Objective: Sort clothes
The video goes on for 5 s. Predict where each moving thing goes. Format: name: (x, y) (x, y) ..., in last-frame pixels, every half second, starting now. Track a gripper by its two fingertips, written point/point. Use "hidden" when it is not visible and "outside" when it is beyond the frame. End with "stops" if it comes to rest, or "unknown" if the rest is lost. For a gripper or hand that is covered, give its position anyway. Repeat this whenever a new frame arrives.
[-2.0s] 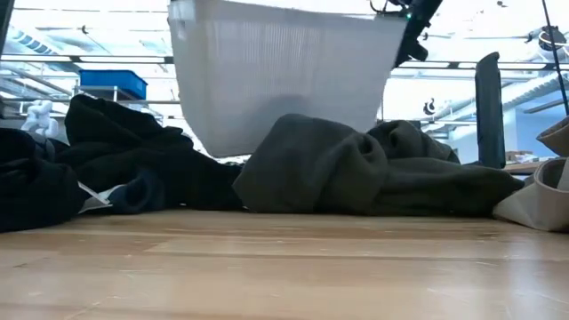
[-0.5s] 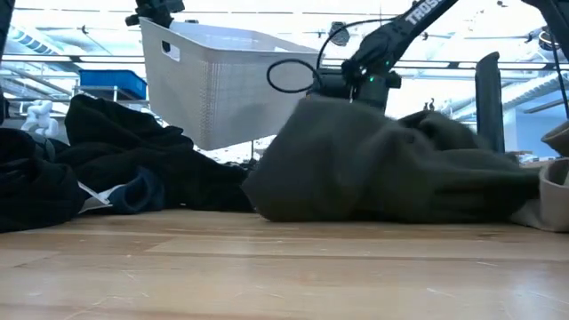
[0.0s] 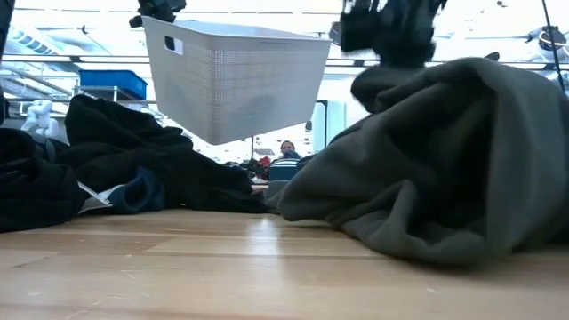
white plastic laundry basket: (233, 80) (233, 80) (233, 80) (248, 78) (263, 76) (296, 100) (326, 124) (334, 124) stops
olive green sweater: (434, 164) (434, 164) (434, 164) (429, 165) (424, 167) stops
left gripper: (166, 39)/(173, 37) (166, 39)/(173, 37) (166, 39)/(173, 37) (170, 37)/(178, 35) (174, 35)/(182, 33) (204, 60)/(212, 59) (236, 82)/(244, 81) (244, 73)/(252, 73) (237, 59)/(253, 62) (228, 41)/(254, 49) outside
right gripper: (391, 102)/(405, 102) (309, 164)/(327, 167) (298, 182)/(316, 185) outside outside outside outside outside outside outside outside

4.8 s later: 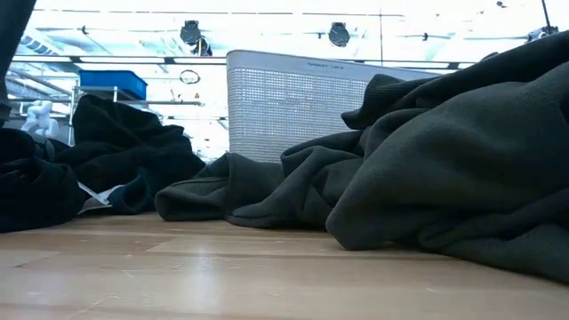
large black garment: (138, 158) (138, 158) (138, 158) (138, 158) (138, 158) (138, 158) (137, 160) (135, 164) (147, 134) (158, 103) (147, 84)
teal blue pants with tag: (133, 189) (133, 189) (133, 189) (133, 189) (133, 189) (133, 189) (133, 190) (132, 193) (166, 143) (200, 93) (191, 67)
black underwear with white print: (28, 182) (28, 182) (28, 182) (28, 182) (28, 182) (28, 182) (28, 182) (28, 182) (101, 185) (173, 188) (176, 190)
left gripper: outside outside (236, 82)/(241, 82) (214, 61)/(219, 61) (182, 88)/(188, 88) (149, 127)/(156, 127) (112, 136)/(140, 143) (120, 187)/(147, 191) (157, 100)/(176, 102) (194, 13)/(206, 13) outside

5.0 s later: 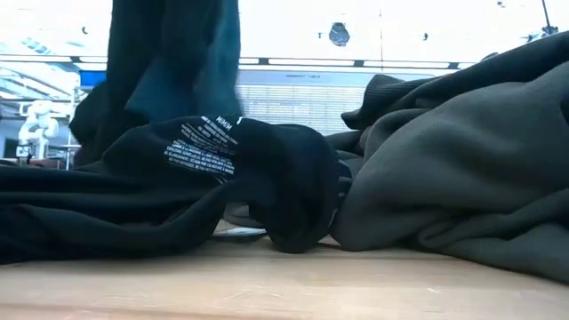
large black garment: (147, 84) (120, 93) (100, 109) (79, 124) (71, 130) (71, 130) (71, 130) (71, 130) (71, 130) (71, 130) (69, 126)
teal blue pants with tag: (191, 67) (173, 62) (131, 86) (88, 110) (70, 119) (68, 121) (68, 122) (68, 121) (68, 123) (64, 123) (152, 76)
left gripper: outside outside outside (22, 15)/(69, 45) (15, 51)/(63, 75) (14, 88)/(69, 103) (17, 93)/(74, 105) (20, 87)/(69, 100) (20, 96)/(66, 108) (71, 82)/(91, 126) outside
right gripper: outside outside outside (334, 27)/(340, 31) (328, 27)/(334, 32) (322, 23)/(328, 29) (324, 14)/(329, 20) (328, 3)/(334, 8) (330, 0)/(335, 2) (329, 0)/(334, 2) outside

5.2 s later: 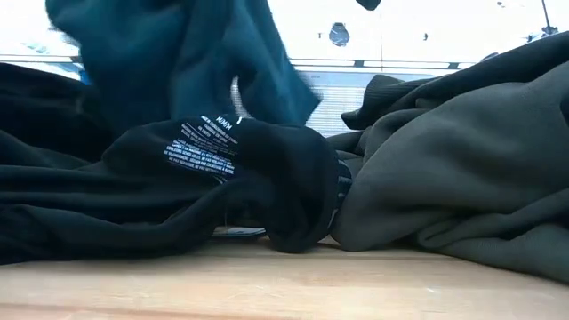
teal blue pants with tag: (187, 58) (196, 64) (200, 67) (208, 62) (249, 43) (312, 15) (285, 59) (258, 75) (215, 81) (194, 86) (217, 86)
black underwear with white print: (176, 190) (176, 190) (176, 190) (176, 190) (176, 190) (176, 190) (176, 190) (176, 191) (175, 200) (174, 206) (175, 205)
right gripper: outside (160, 7)/(171, 14) (153, 18)/(182, 13) (187, 43)/(203, 46) outside outside outside outside outside outside (191, 11)/(203, 14)

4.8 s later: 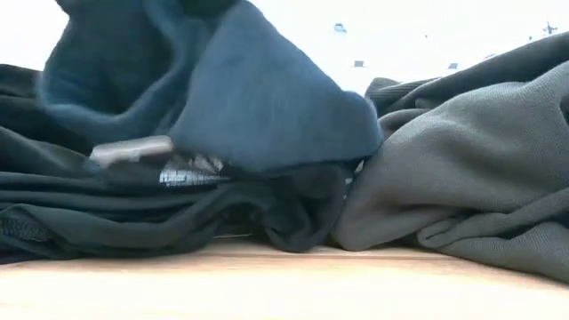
teal blue pants with tag: (204, 89) (237, 82) (269, 75) (285, 71) (277, 71) (259, 75) (264, 79) (284, 85) (286, 92) (282, 101) (279, 105)
left gripper: outside outside outside outside outside outside (222, 18)/(233, 11) (220, 42)/(229, 30) (215, 42)/(224, 29) (220, 70)/(229, 57) (230, 87)/(234, 79)
right gripper: (191, 11)/(203, 14) outside outside outside outside outside outside (289, 9)/(300, 12) (278, 24)/(290, 28) (266, 53)/(277, 56) (262, 63)/(272, 65)

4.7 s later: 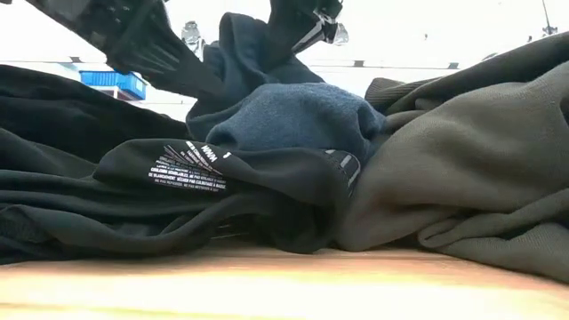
teal blue pants with tag: (280, 107) (277, 104) (275, 101) (271, 96) (266, 90) (261, 84) (272, 68) (293, 45) (310, 42) (311, 102) hidden
left gripper: (224, 96)/(233, 82) (234, 80)/(235, 77) (243, 65)/(237, 71) (238, 52)/(232, 62) (222, 42)/(220, 49) (206, 31)/(209, 37) outside outside outside (316, 82)/(328, 75) (307, 96)/(336, 85)
right gripper: (263, 66)/(274, 68) (261, 61)/(271, 64) (259, 57)/(268, 60) (266, 44)/(278, 49) (279, 26)/(296, 33) (292, 7)/(314, 16) (300, 38)/(323, 47) (304, 101)/(325, 109) (304, 152)/(323, 159) (291, 154)/(304, 160) (286, 148)/(295, 153)

